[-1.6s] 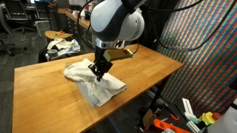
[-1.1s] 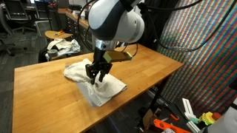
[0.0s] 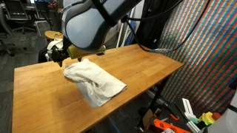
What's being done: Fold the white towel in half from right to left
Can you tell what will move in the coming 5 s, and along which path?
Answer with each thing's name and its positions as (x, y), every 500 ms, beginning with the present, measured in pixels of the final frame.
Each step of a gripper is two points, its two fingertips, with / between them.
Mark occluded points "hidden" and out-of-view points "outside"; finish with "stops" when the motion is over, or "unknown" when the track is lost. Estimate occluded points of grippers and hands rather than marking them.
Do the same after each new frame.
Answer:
gripper: (78, 61)/(61, 65) (68, 64)/(51, 72) (69, 65)/(55, 73) (74, 67)/(62, 75) (72, 70)/(66, 73) (74, 69)/(72, 70) (74, 62)/(72, 63) (76, 59)/(70, 59) (85, 63)/(73, 66) (91, 64)/(80, 67) (94, 65)/(84, 68)

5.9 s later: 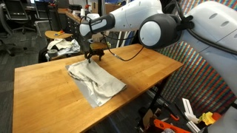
gripper: (100, 60)/(90, 63) (101, 59)/(92, 61) (106, 58)/(96, 60) (106, 54)/(97, 55) (98, 64)/(89, 65) (98, 77)/(89, 81) (100, 79)/(91, 83) (101, 78)/(92, 81) (102, 74)/(94, 78) (103, 71)/(95, 76) (103, 68)/(94, 73)

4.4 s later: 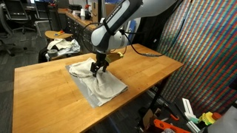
gripper: (103, 72)/(95, 76) (103, 69)/(95, 73) (100, 70)/(91, 76) (92, 79)/(81, 89) (94, 74)/(82, 83) (95, 79)/(81, 87) (94, 78)/(81, 85) (96, 77)/(83, 84) (96, 76)/(83, 82) (99, 76)/(87, 81) (96, 77)/(91, 79)

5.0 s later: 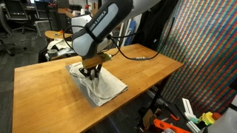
gripper: (96, 77)/(91, 79) (94, 78)/(94, 78) (91, 79)/(90, 79) (87, 80)/(85, 81) (89, 77)/(78, 81) (100, 76)/(85, 80) (104, 88)/(90, 94) (101, 93)/(90, 99) (98, 96)/(95, 98) (98, 97)/(97, 98) (99, 101)/(98, 102)

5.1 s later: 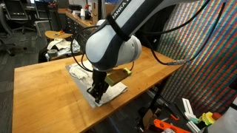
gripper: (98, 101)/(97, 102) (94, 95)/(89, 97) (87, 71)/(74, 77) (77, 62)/(62, 70) (71, 67)/(56, 75) (76, 67)/(63, 73) (74, 68)/(69, 70) (70, 65)/(69, 65) (70, 63)/(63, 64) (81, 59)/(68, 60) (86, 61)/(76, 63)

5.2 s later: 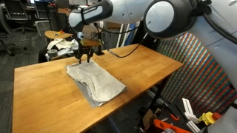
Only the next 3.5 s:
gripper: (88, 62)/(81, 64) (93, 65)/(92, 66) (97, 74)/(96, 75) (99, 75)/(98, 76) (100, 74)/(99, 74) (102, 72)/(100, 73) (111, 65)/(104, 67) (120, 60)/(110, 61)

